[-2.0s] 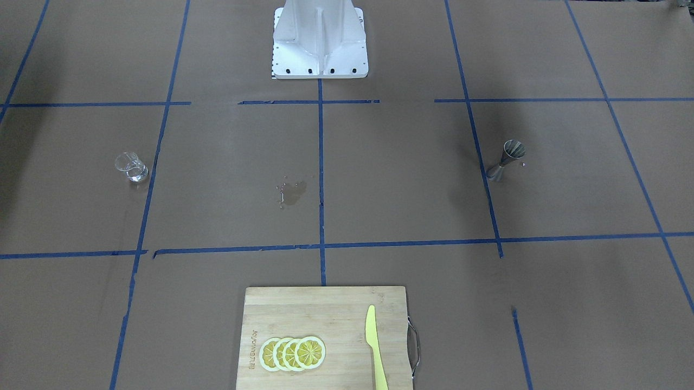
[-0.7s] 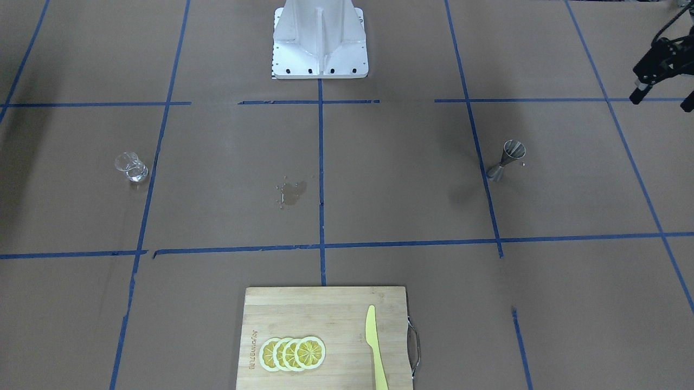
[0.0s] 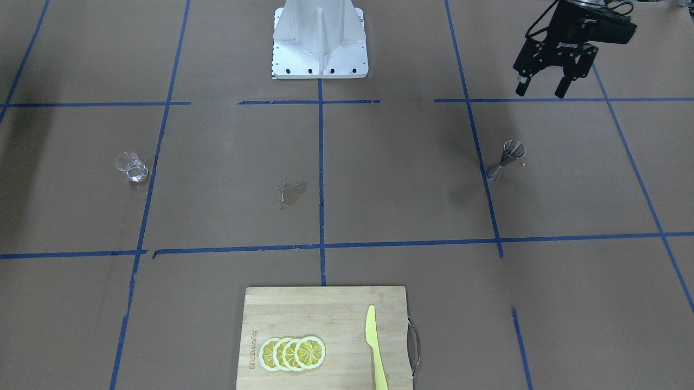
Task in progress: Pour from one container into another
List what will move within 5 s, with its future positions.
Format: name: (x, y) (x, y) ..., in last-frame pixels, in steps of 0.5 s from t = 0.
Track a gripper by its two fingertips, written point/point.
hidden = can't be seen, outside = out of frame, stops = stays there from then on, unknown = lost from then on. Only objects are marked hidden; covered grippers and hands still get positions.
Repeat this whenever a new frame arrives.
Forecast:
robot's left gripper: (558, 98)/(521, 96) (536, 98)/(502, 104) (523, 112)/(490, 119) (514, 134)/(481, 142) (517, 142)/(484, 150) (504, 152)/(471, 160) (509, 153)/(476, 162) (514, 156)/(482, 165) (522, 160)/(489, 170) (523, 164)/(495, 173) (514, 172)/(505, 175)
robot's right gripper: outside outside outside outside (13, 96)/outside (50, 88)/(7, 86) (93, 83)/(52, 80) (114, 87)/(74, 84) (121, 87)/(83, 84) (130, 88)/(92, 85) (142, 90)/(104, 85)

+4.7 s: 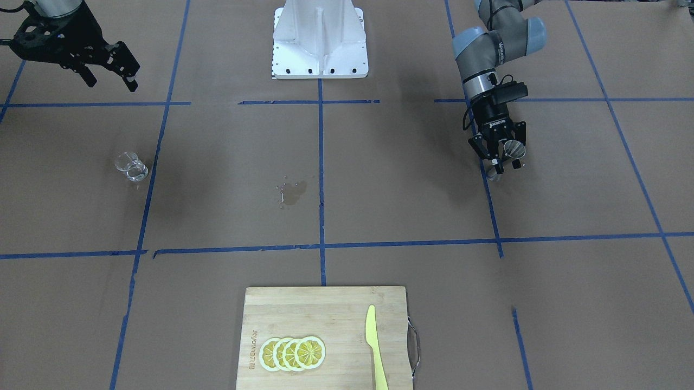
steel jigger: (506, 159) (508, 158) (507, 155) (504, 148) (500, 142) stops
robot's left gripper: (519, 168)/(499, 174) (513, 173)/(505, 175) (507, 170)/(499, 172) (503, 162)/(494, 163) (497, 159)/(489, 159) stops
robot's right gripper: (134, 89)/(96, 85) (145, 90)/(107, 86) (143, 94)/(104, 91) (142, 100)/(103, 100) (141, 119)/(102, 120) (136, 127)/(96, 130) (148, 141)/(108, 145) (144, 152)/(104, 154) (149, 167)/(108, 169) (150, 170)/(109, 172) (157, 170)/(116, 173)

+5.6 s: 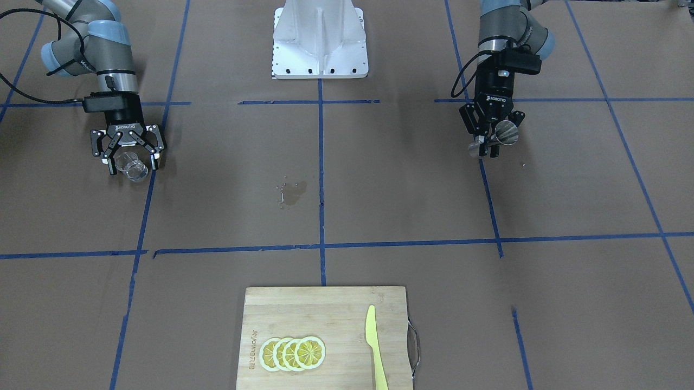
small clear glass cup: (131, 167) (130, 167) (128, 168) (131, 172) (142, 170) (177, 156) (211, 142) (236, 133) (249, 130) (258, 128) (262, 129)
steel jigger: (496, 138) (494, 138) (492, 139) (455, 139) (418, 139) (384, 137) (350, 135) (326, 135) (314, 139) (305, 138) (299, 134)
robot's left gripper: (493, 157)/(483, 156) (492, 158)/(483, 156) (488, 157)/(479, 156) (468, 157)/(459, 155) (405, 158)/(396, 155) (348, 139)/(340, 134) (330, 140)/(323, 135) (324, 153)/(316, 147) (311, 157)/(304, 152) (303, 154)/(296, 149) (298, 149)/(291, 144)
robot's right gripper: (156, 171)/(117, 176) (151, 175)/(122, 178) (143, 180)/(121, 183) (142, 182)/(119, 187) (162, 188)/(137, 196) (214, 174)/(190, 185) (241, 147)/(220, 160) (253, 137)/(235, 149) (262, 135)/(245, 147) (270, 136)/(254, 148) (271, 140)/(256, 151)

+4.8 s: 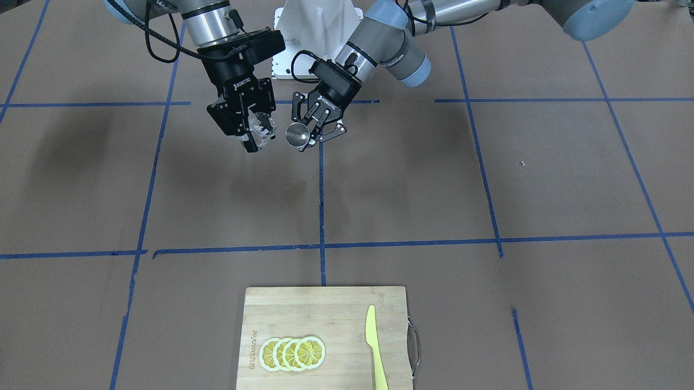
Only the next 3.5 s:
small clear glass cup: (260, 129) (267, 128) stops
robot's right gripper: (271, 139)/(255, 150) (275, 141)/(260, 151) (279, 139)/(266, 148) (278, 138)/(268, 146) (281, 136)/(272, 143) stops

